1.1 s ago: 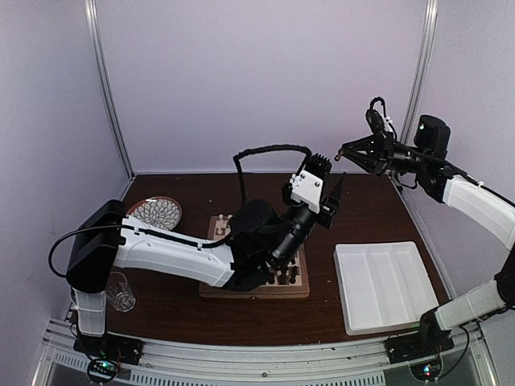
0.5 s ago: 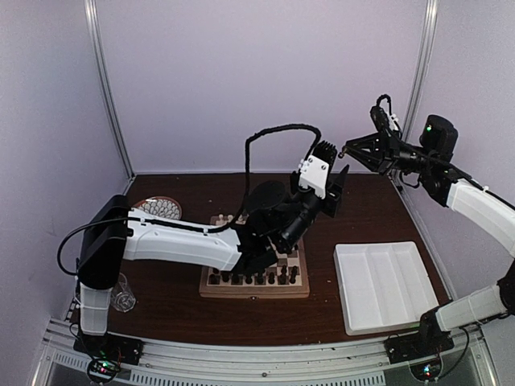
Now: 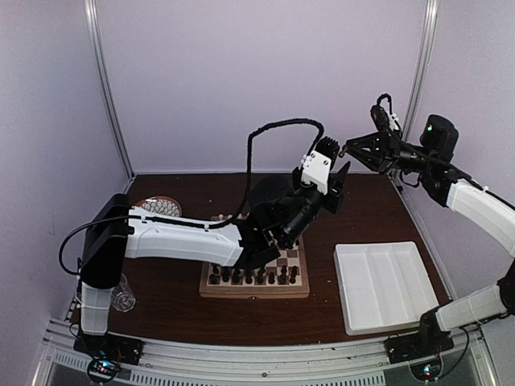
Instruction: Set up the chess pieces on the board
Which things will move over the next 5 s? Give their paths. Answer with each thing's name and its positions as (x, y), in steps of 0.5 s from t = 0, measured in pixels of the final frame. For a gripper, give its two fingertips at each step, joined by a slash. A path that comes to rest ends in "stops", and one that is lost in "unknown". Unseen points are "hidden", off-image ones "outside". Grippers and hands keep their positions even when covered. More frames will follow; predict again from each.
dark chess pawn: (342, 153) (343, 152) (344, 153) (329, 151) (294, 169) (277, 240) (272, 257) (271, 264) (272, 268) stops
robot's left gripper: (334, 156)/(349, 164) (337, 151)/(348, 157) (341, 155)/(345, 157) (330, 159)/(334, 162) (289, 173)/(291, 175) (272, 239)/(275, 241) (267, 256)/(270, 257) (267, 263)/(269, 265) (268, 269)/(270, 270) stops
robot's right gripper: (347, 144)/(346, 147) (348, 144)/(346, 147) (348, 144)/(346, 148) (370, 143)/(369, 149) (376, 196)/(379, 194) (375, 205)/(379, 202) (374, 208)/(378, 204) stops

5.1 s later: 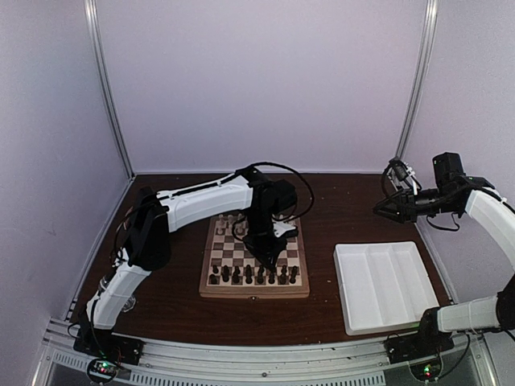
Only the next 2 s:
robot's left gripper: (269, 269)/(272, 270) (269, 269)/(271, 271) (269, 266)/(274, 269) (261, 251)/(271, 258) (181, 177)/(211, 196)
robot's right gripper: (374, 210)/(377, 206) (374, 210)/(377, 206) (374, 210)/(377, 207) (376, 209)/(379, 205) (386, 181)/(406, 175)

